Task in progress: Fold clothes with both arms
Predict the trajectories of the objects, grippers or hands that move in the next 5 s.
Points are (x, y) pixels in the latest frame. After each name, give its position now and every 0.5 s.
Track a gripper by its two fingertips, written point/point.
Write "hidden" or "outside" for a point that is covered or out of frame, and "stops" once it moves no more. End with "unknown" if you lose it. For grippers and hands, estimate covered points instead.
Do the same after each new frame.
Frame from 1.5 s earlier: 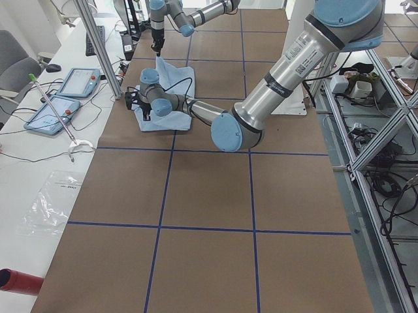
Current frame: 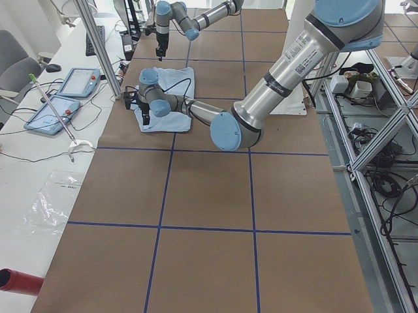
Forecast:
light blue shirt: (165, 100) (165, 100) (165, 100) (165, 100) (176, 94) (193, 84) (209, 74) (215, 75) (221, 76) (225, 77) (225, 77)
robot's left gripper: (145, 125)/(143, 112) (147, 123)/(145, 108) (147, 122)/(145, 107) (147, 123)/(146, 109) (148, 124)/(146, 110) (148, 122)/(147, 109) (152, 121)/(149, 107) (157, 119)/(155, 105) (176, 110)/(173, 96) (196, 102)/(193, 89) (206, 104)/(203, 93)
robot's right gripper: (161, 62)/(164, 58) (176, 66)/(180, 60) (186, 72)/(189, 65) (187, 73)/(189, 69) (191, 69)/(191, 69) (212, 53)/(212, 53) (248, 46)/(248, 46) (260, 57)/(259, 55) (238, 57)/(237, 53) (225, 51)/(225, 48) (224, 51)/(224, 48)

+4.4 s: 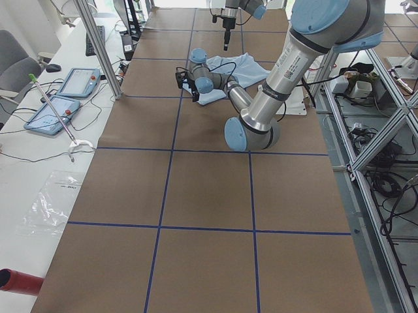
light blue shirt: (225, 77) (225, 77) (224, 77) (223, 78) (219, 81) (215, 84) (210, 87) (202, 90) (194, 94) (190, 95) (190, 95)
robot's left gripper: (192, 102)/(189, 89) (205, 103)/(201, 92) (207, 105)/(205, 95) (207, 105)/(205, 97) (206, 100)/(206, 100) (188, 104)/(188, 104) (163, 110)/(163, 110) (150, 107)/(150, 107) (145, 114)/(146, 107) (153, 116)/(154, 103) (167, 108)/(168, 95)
robot's right gripper: (227, 52)/(227, 49) (224, 51)/(224, 48) (224, 51)/(224, 47) (223, 50)/(224, 47) (223, 50)/(223, 47) (222, 49)/(223, 46) (221, 49)/(222, 46) (221, 49)/(222, 46) (218, 54)/(220, 50) (216, 65)/(217, 60) (219, 81)/(217, 73)

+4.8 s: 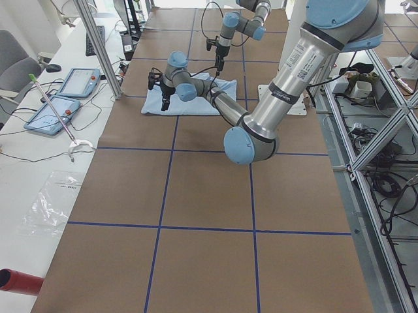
robot's left gripper: (162, 111)/(163, 98) (169, 107)/(170, 94) (171, 109)/(172, 95) (172, 109)/(173, 95) stops
robot's right gripper: (217, 75)/(216, 68) (221, 86)/(218, 77) (225, 89)/(222, 80) (226, 90)/(223, 81) (224, 89)/(221, 79) (220, 83)/(217, 74) (219, 69)/(216, 60) (212, 69)/(209, 60) (203, 79)/(200, 70) (197, 87)/(195, 77) (197, 87)/(194, 77)

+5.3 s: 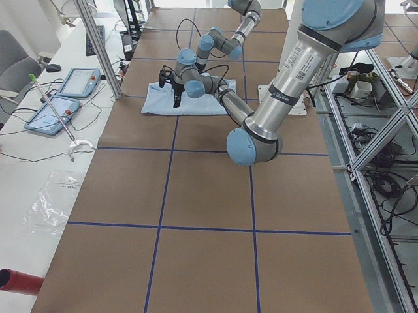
robot's left gripper: (175, 107)/(176, 94) (177, 106)/(177, 92) (178, 103)/(178, 89) (186, 97)/(186, 84) (211, 98)/(209, 84) (232, 106)/(228, 94) (235, 114)/(232, 102) (237, 115)/(234, 105) (237, 115)/(235, 107) (237, 114)/(235, 109) (236, 112)/(235, 110)
robot's right gripper: (197, 86)/(194, 76) (192, 76)/(189, 66) (191, 64)/(188, 55) (194, 61)/(191, 53) (208, 60)/(206, 54) (218, 64)/(218, 57) stops

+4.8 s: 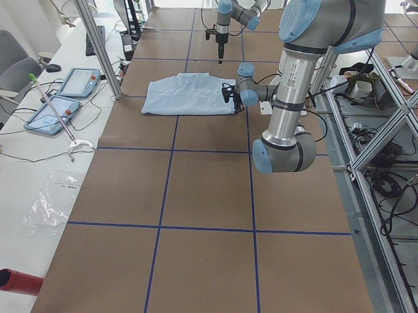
robot's left gripper: (237, 114)/(235, 110) (235, 110)/(235, 110) (235, 103)/(235, 103) stops
robot's right gripper: (220, 64)/(220, 58) (221, 64)/(220, 58) (225, 69)/(227, 63) (232, 77)/(236, 70) (231, 83)/(238, 76) (229, 86)/(237, 80) (230, 87)/(238, 81) stops

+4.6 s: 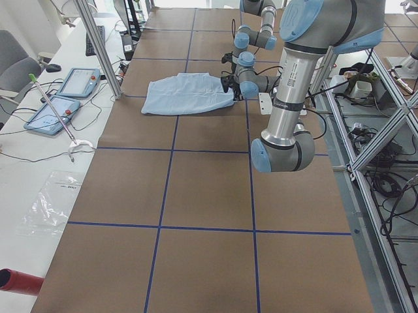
light blue shirt: (189, 94) (189, 94) (189, 94) (189, 94) (189, 93) (191, 93) (205, 93) (219, 94) (217, 95) (213, 96) (208, 96)
robot's left gripper: (235, 100)/(235, 100) (235, 100)/(235, 100) (235, 100)/(235, 100) (235, 100)/(235, 100) (234, 100)/(234, 100) (239, 91)/(239, 91) (255, 80)/(255, 80) (263, 77)/(263, 77) (234, 85)/(234, 85) (212, 95)/(212, 94) (201, 100)/(201, 100)
robot's right gripper: (231, 88)/(239, 81) (232, 88)/(240, 82) (233, 88)/(238, 84) (234, 87)/(236, 86) (235, 86)/(235, 86) (237, 80)/(237, 80) (252, 72)/(252, 72) (256, 68)/(256, 68) (236, 72)/(236, 72) (211, 75)/(211, 75) (198, 78)/(198, 78)

